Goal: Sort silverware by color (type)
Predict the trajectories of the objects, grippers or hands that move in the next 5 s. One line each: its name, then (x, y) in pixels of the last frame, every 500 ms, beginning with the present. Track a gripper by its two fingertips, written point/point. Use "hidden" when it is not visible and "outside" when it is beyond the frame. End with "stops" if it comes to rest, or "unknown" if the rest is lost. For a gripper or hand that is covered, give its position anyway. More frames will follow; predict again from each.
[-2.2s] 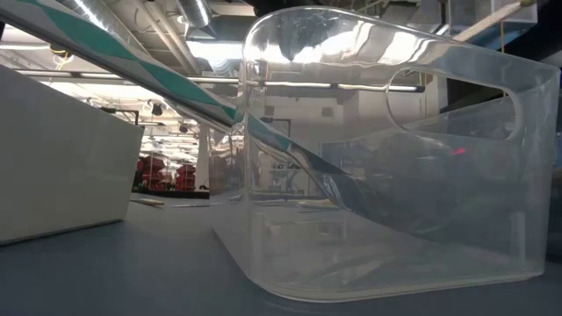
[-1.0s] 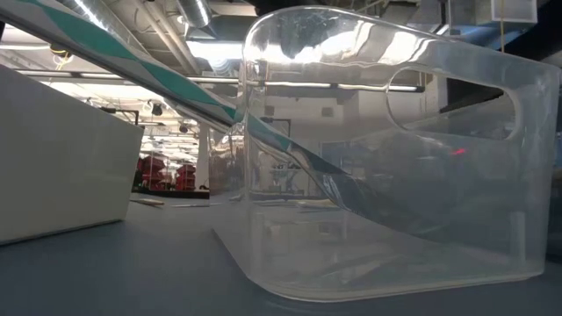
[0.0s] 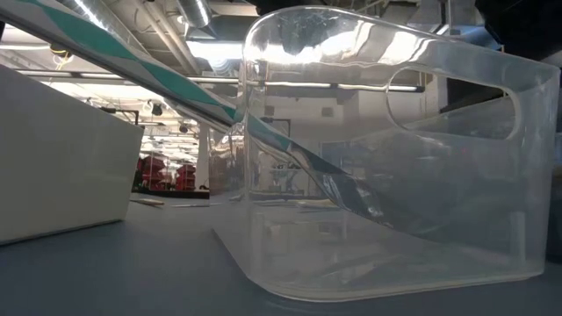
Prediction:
robot's left gripper: (331, 11)/(337, 21) (331, 11)/(337, 21) (331, 11)/(337, 21) (331, 11)/(337, 21) (329, 12)/(335, 22) (316, 4)/(325, 9) outside (313, 32)/(321, 29) (287, 97)/(294, 94) (271, 132)/(278, 131) (272, 160)/(279, 160)
robot's right gripper: outside outside outside outside outside (550, 73)/(558, 86) (499, 85)/(502, 94) (459, 95)/(461, 101) (440, 98)/(442, 102) stops

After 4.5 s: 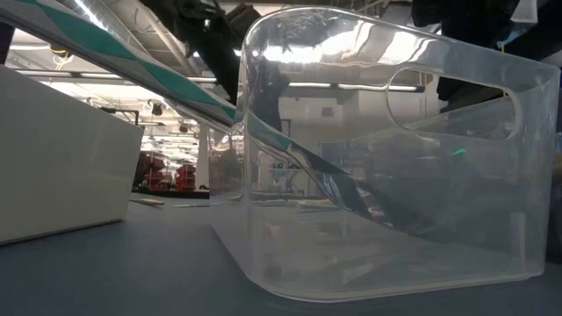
metal table knife: (233, 205) (233, 205) (233, 205) (233, 205) (236, 202) (237, 202) (237, 202) (237, 202) (237, 202) (243, 182) (244, 111)
robot's left gripper: (271, 132)/(278, 131) (272, 160)/(279, 160) (270, 183)/(277, 183) (271, 195)/(278, 196) (271, 200)/(278, 201) (275, 198)/(281, 199) (271, 203)/(277, 205) (274, 204)/(275, 204) (276, 202)/(277, 202) (279, 193)/(280, 194) (288, 119)/(289, 119)

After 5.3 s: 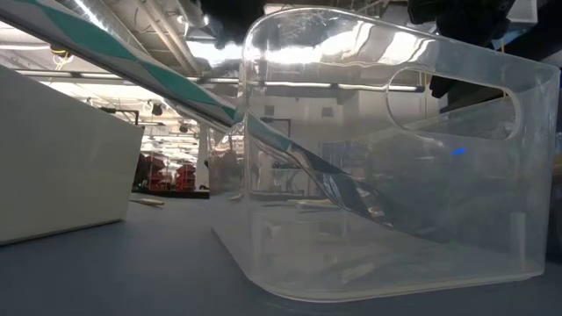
metal table knife: (230, 51) (219, 33) (208, 16) hidden (262, 4) (262, 4) (258, 4) (253, 5) (278, 15) (353, 56) (376, 92)
robot's left gripper: (280, 46)/(281, 45) outside outside outside outside outside outside outside outside outside outside
robot's right gripper: (433, 94)/(435, 99) (427, 90)/(430, 97) (357, 11)/(356, 24) outside outside outside outside outside outside outside (315, 38)/(314, 38)

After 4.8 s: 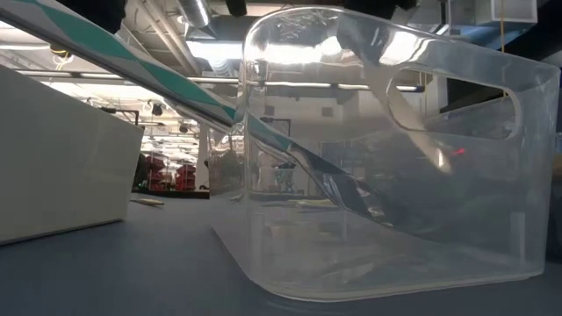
clear plastic bin: (378, 167) (390, 167) stops
large utensil with teal patterned handle: (246, 125) (240, 116) stops
metal table knife: (378, 77) (374, 114) (372, 136) (348, 146) (313, 163) (317, 166) (321, 169) stops
robot's left gripper: outside outside outside outside outside (301, 2)/outside (287, 16)/(293, 6) (232, 80)/(235, 74) (190, 126)/(186, 123) (166, 159)/(158, 158) (153, 191)/(142, 191)
robot's right gripper: (319, 8)/(319, 9) (307, 66)/(306, 67) (303, 76)/(303, 76) (302, 79)/(301, 89) (300, 79)/(300, 91) (300, 78)/(299, 90) (336, 41)/(333, 54) (338, 26)/(335, 38) stops

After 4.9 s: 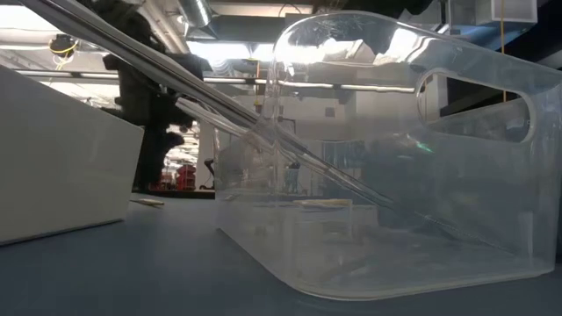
brown wooden utensil: (146, 202) (147, 202) (149, 202) (154, 202) (156, 200) (183, 169) (197, 111) (175, 41) (120, 18) (68, 55) (69, 80)
robot's left gripper: (156, 185)/(146, 185) (149, 203)/(139, 205) (147, 204)/(141, 205) (145, 205)/(144, 205) (152, 201)/(151, 201) (185, 174)/(185, 174) (220, 111)/(220, 110) (205, 35)/(205, 33) (169, 0)/outside (122, 56)/(123, 54) (93, 84)/(93, 81)
robot's right gripper: (336, 27)/(333, 38) (337, 27)/(333, 38) (337, 27)/(334, 38) (337, 27)/(333, 38) (337, 27)/(333, 38) (340, 33)/(337, 43) (359, 52)/(355, 61) (365, 32)/(361, 39) (368, 21)/(364, 29) stops

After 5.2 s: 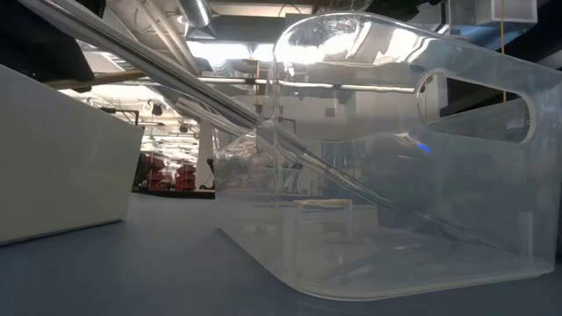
brown wooden utensil: (75, 83) (82, 102) (89, 121) hidden hidden hidden hidden hidden hidden hidden hidden
robot's left gripper: (86, 85)/(86, 82) (60, 134)/(60, 131) (50, 141)/(51, 139) (44, 148)/(46, 133) (45, 148)/(46, 132) (47, 116)/(46, 94) (61, 67)/(59, 36) (100, 63)/(100, 36) (136, 41)/(136, 15) stops
robot's right gripper: (365, 20)/(360, 27) (365, 20)/(360, 27) (365, 20)/(360, 27) (365, 20)/(360, 27) (365, 21)/(360, 27) (362, 24)/(358, 29) (360, 25)/(355, 34) (346, 51)/(340, 56) (336, 112)/(330, 112) (332, 182)/(326, 177) (330, 213)/(323, 206)

